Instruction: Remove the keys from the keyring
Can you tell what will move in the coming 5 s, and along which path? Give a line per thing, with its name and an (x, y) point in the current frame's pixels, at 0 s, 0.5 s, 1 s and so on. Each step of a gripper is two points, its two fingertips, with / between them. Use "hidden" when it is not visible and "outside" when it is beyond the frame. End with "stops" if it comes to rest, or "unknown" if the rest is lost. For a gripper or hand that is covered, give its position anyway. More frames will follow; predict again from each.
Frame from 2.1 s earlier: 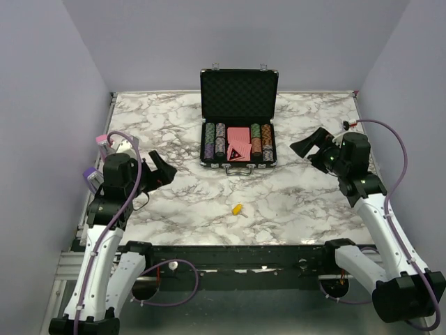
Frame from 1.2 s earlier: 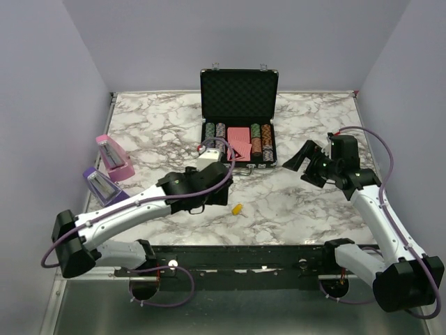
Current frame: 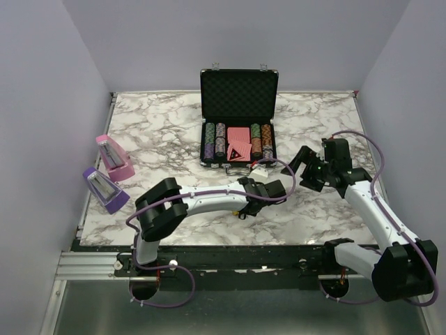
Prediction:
keyring with yellow tag and keys: (239, 210) (239, 210) (239, 210) (240, 209) hidden hidden (263, 165) (270, 140) (284, 124) (290, 114) (296, 104)
robot's left gripper: (233, 203)/(245, 208) (235, 206)/(243, 209) (238, 206)/(239, 207) (240, 205)/(240, 205) (241, 194)/(241, 194) (248, 177)/(248, 177) (266, 154)/(266, 154) (272, 129)/(272, 129) (284, 111)/(284, 111) (289, 100)/(289, 100) (296, 90)/(296, 90)
robot's right gripper: (283, 171)/(299, 183) (282, 173)/(298, 184) (281, 174)/(298, 185) (280, 175)/(297, 186) (272, 168)/(284, 179) (273, 153)/(272, 161) (285, 133)/(271, 142) (287, 116)/(267, 125) (291, 109)/(265, 115) (307, 102)/(275, 105) (305, 102)/(277, 104)

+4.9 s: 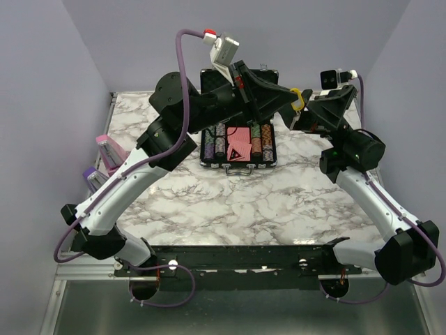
keyring with yellow tag and keys: (297, 105) (295, 100) (287, 100) (286, 99) (279, 95) (279, 95) (279, 96) (279, 96) (278, 96) (281, 98) (281, 98)
robot's left gripper: (296, 91)/(296, 91) (292, 85)/(292, 85) (284, 85)/(284, 85) (280, 84)/(280, 84) (272, 80)/(272, 80) (272, 79)/(272, 79) (272, 81)/(272, 81) (272, 81)/(272, 81) (273, 81)/(273, 81) (275, 84)/(275, 84) (276, 85)/(276, 85)
robot's right gripper: (305, 102)/(277, 104) (303, 101)/(278, 103) (299, 100)/(280, 102) (295, 100)/(281, 101) (293, 100)/(281, 102) (291, 102)/(279, 104) (289, 103)/(278, 105) (286, 105)/(278, 106) (285, 106)/(278, 107) stops

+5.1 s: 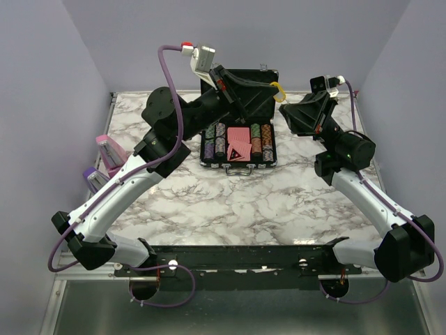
keyring with yellow tag and keys: (282, 98) (280, 101) (277, 105) (273, 116) (266, 139) (265, 162) (267, 174) stops
robot's left gripper: (276, 85)/(276, 85) (273, 88)/(273, 88) (271, 92)/(271, 92) (264, 102)/(265, 103) (220, 133)/(232, 150) (213, 147)/(223, 164) (243, 162)/(249, 171) (251, 166)/(253, 172) (261, 167)/(262, 172) (263, 163)/(265, 167) (264, 163)/(265, 165)
robot's right gripper: (282, 106)/(280, 107) (281, 107)/(280, 107) (280, 108)/(280, 108) (278, 117)/(278, 117) (268, 131)/(268, 131) (264, 159)/(264, 159) (269, 174)/(269, 174) (266, 172)/(266, 172) stops

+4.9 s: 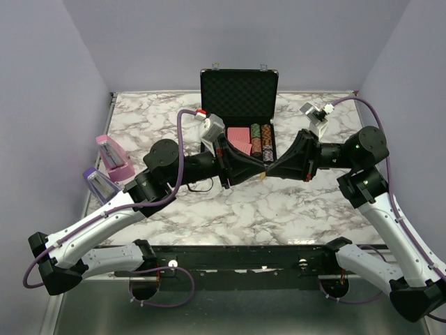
keyring with yellow tag and keys: (265, 172) (265, 173) (264, 174) (264, 179) (263, 182) (260, 182) (249, 177) (234, 182) (220, 188) (214, 191) (213, 185)
robot's left gripper: (264, 163)/(265, 166) (267, 163)/(267, 163) (267, 165)/(267, 165) (268, 170)/(268, 170) (268, 173)/(268, 174) (256, 165)/(260, 174) (233, 161)/(237, 166) (207, 162)/(211, 165) (205, 170)/(209, 174) (202, 167)/(206, 172) (202, 169)/(205, 173)
robot's right gripper: (266, 171)/(266, 171) (265, 171)/(265, 171) (265, 173)/(265, 173) (265, 177)/(265, 177) (264, 181)/(264, 181) (261, 180)/(261, 180) (249, 170)/(249, 170) (231, 179)/(231, 179) (220, 186)/(220, 186) (213, 190)/(213, 190) (212, 183)/(212, 183)

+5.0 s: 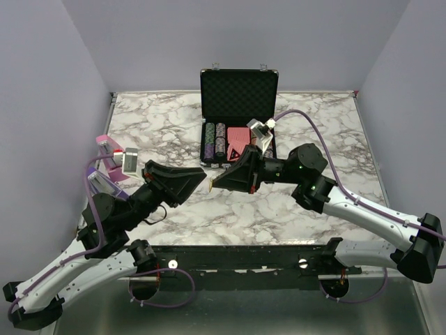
keyring with yellow tag and keys: (213, 184) (213, 184) (212, 184) (211, 185) (211, 187) (211, 190) (210, 194) (209, 199) hidden (202, 193) (202, 190)
robot's left gripper: (203, 169)/(206, 173) (210, 172)/(212, 175) (213, 174)/(214, 176) (214, 175)/(214, 175) (215, 178)/(215, 178) (215, 180)/(215, 180) (215, 183)/(215, 183) (215, 190)/(215, 190) (209, 182)/(214, 190) (189, 177)/(193, 186) (196, 179)/(198, 184)
robot's right gripper: (212, 183)/(212, 183) (212, 182)/(212, 182) (212, 182)/(212, 182) (211, 182)/(211, 182) (211, 184)/(211, 184) (211, 186)/(211, 186) (209, 191)/(209, 191) (208, 198)/(208, 198) (203, 199)/(203, 199) (201, 194)/(201, 194) (202, 191)/(202, 191)

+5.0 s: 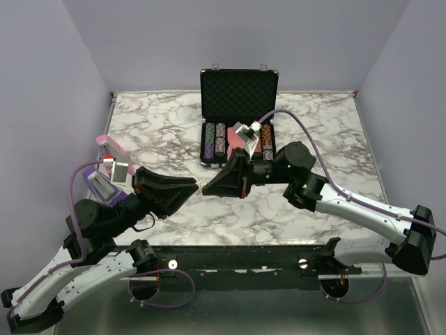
keyring with yellow tag and keys: (202, 190) (202, 190) (202, 191) (202, 192) (200, 195) (199, 199) (199, 205) hidden (192, 206) stops
robot's left gripper: (195, 179)/(198, 184) (201, 179)/(202, 182) (204, 181)/(204, 181) (204, 184)/(204, 184) (203, 189)/(203, 189) (204, 192)/(204, 192) (205, 198)/(205, 198) (207, 201)/(207, 201) (199, 191)/(204, 202) (176, 184)/(184, 198) (188, 189)/(193, 197)
robot's right gripper: (202, 191)/(202, 191) (202, 191)/(202, 191) (201, 192)/(201, 192) (201, 194)/(201, 194) (200, 198)/(200, 198) (199, 201)/(199, 201) (199, 208)/(199, 208) (195, 214)/(195, 214) (192, 210)/(192, 210) stops

